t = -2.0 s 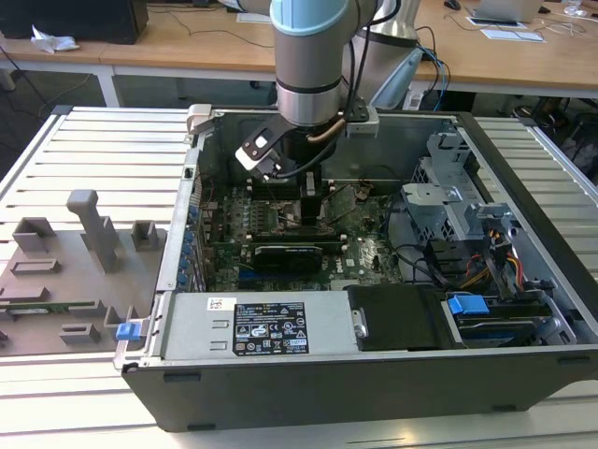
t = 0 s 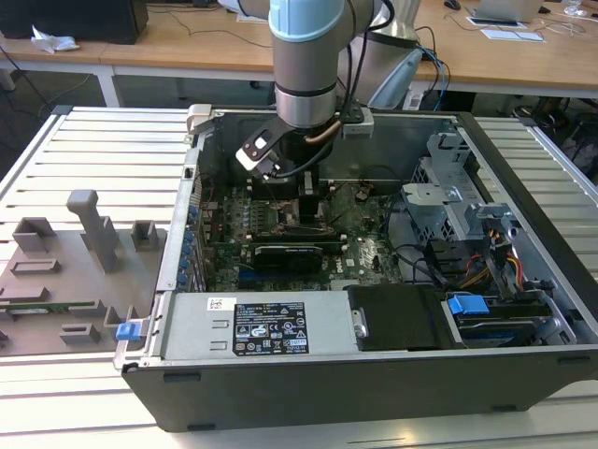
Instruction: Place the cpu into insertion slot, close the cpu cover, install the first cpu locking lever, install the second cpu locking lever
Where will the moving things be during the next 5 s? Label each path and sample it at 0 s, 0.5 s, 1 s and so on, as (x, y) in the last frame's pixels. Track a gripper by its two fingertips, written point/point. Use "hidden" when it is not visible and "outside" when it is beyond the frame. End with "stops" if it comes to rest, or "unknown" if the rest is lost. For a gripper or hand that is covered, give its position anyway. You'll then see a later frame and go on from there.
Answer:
gripper: (307, 222)/(305, 202) (303, 224)/(301, 205) (302, 226)/(301, 207) (302, 227)/(300, 208) (302, 228)/(300, 209) (302, 228)/(300, 209) (302, 229)/(300, 206) (302, 224)/(300, 202) (303, 210)/(302, 202) (303, 197)/(303, 197) (302, 196)/(302, 196)

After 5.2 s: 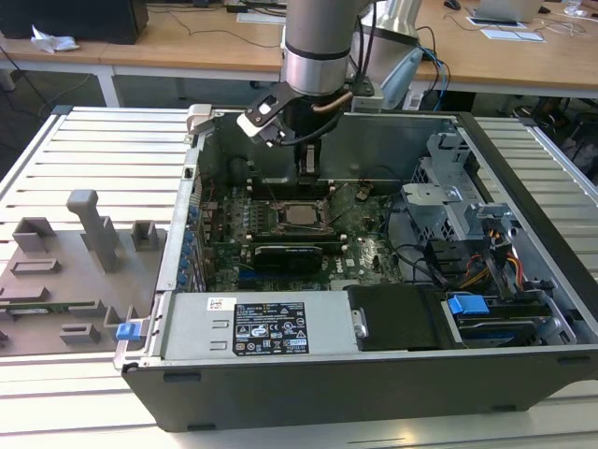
gripper: (303, 193)/(302, 192) (304, 179)/(304, 179) (304, 175)/(304, 175) (304, 175)/(304, 175) (306, 175)/(306, 175) (316, 175)/(316, 175) (330, 175)/(330, 175) (340, 175)/(339, 175) (347, 175)/(347, 175) (353, 175)/(353, 175) (361, 174)/(361, 174)

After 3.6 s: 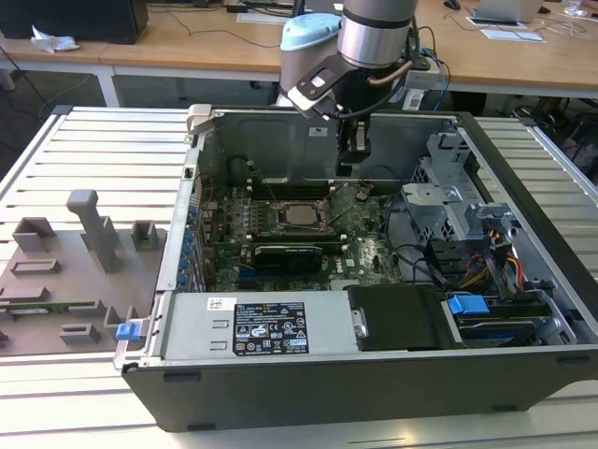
gripper: (342, 175)/(342, 175) (348, 175)/(348, 175) (355, 175)/(355, 175) (362, 175)/(362, 174) (362, 178)/(362, 178) (371, 180)/(371, 180) (370, 186)/(370, 186) (368, 194)/(368, 193) (367, 197)/(367, 196) (366, 200)/(366, 199) (365, 202)/(365, 202)

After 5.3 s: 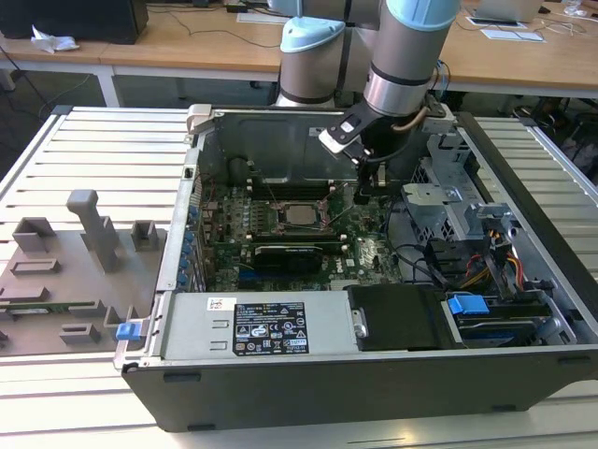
metal CPU socket cover: (339, 203) (334, 200) (329, 199) (325, 198) (320, 202) (315, 206) (310, 210) (305, 213) stops
gripper: (361, 202)/(361, 202) (351, 202)/(351, 202) (344, 202)/(344, 202) (337, 203)/(337, 202) (331, 203)/(331, 202) (328, 203)/(328, 202) (324, 203)/(324, 202) (318, 203)/(318, 203) (314, 203)/(314, 203) (310, 203)/(310, 203) (306, 203)/(306, 203)

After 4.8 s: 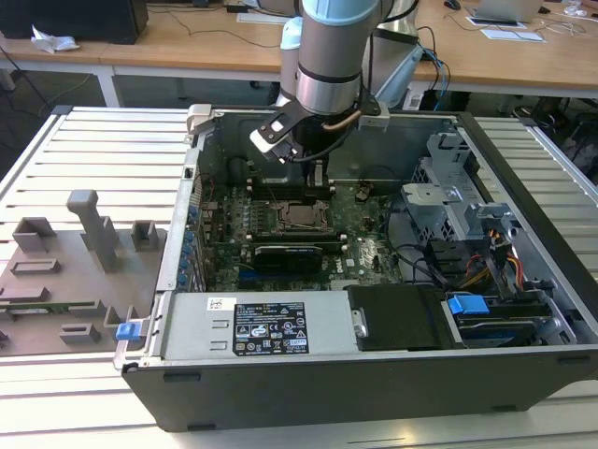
gripper: (307, 203)/(307, 203) (302, 203)/(302, 203) (300, 203)/(300, 203) (298, 204)/(298, 204) (296, 206)/(296, 206) (291, 209)/(291, 209) (283, 212)/(283, 212) (281, 213)/(281, 213) (282, 211)/(282, 210) (293, 211)/(293, 210) (308, 210)/(308, 210)

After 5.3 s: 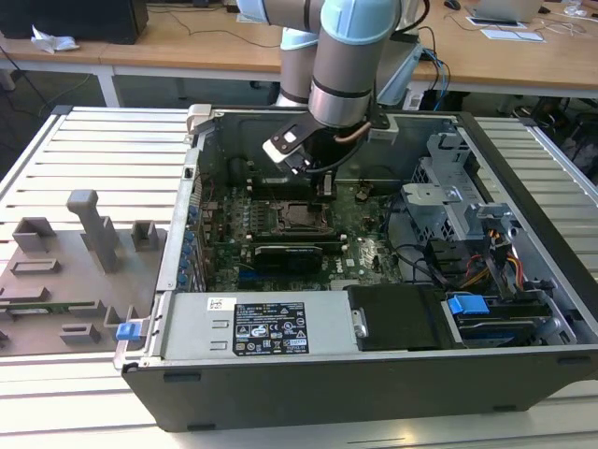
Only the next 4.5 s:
gripper: (314, 210)/(314, 210) (315, 207)/(315, 207) (315, 203)/(315, 203) (316, 200)/(316, 200) (316, 198)/(316, 198) (317, 193)/(317, 193) (317, 190)/(317, 189) (318, 185)/(318, 185) stops

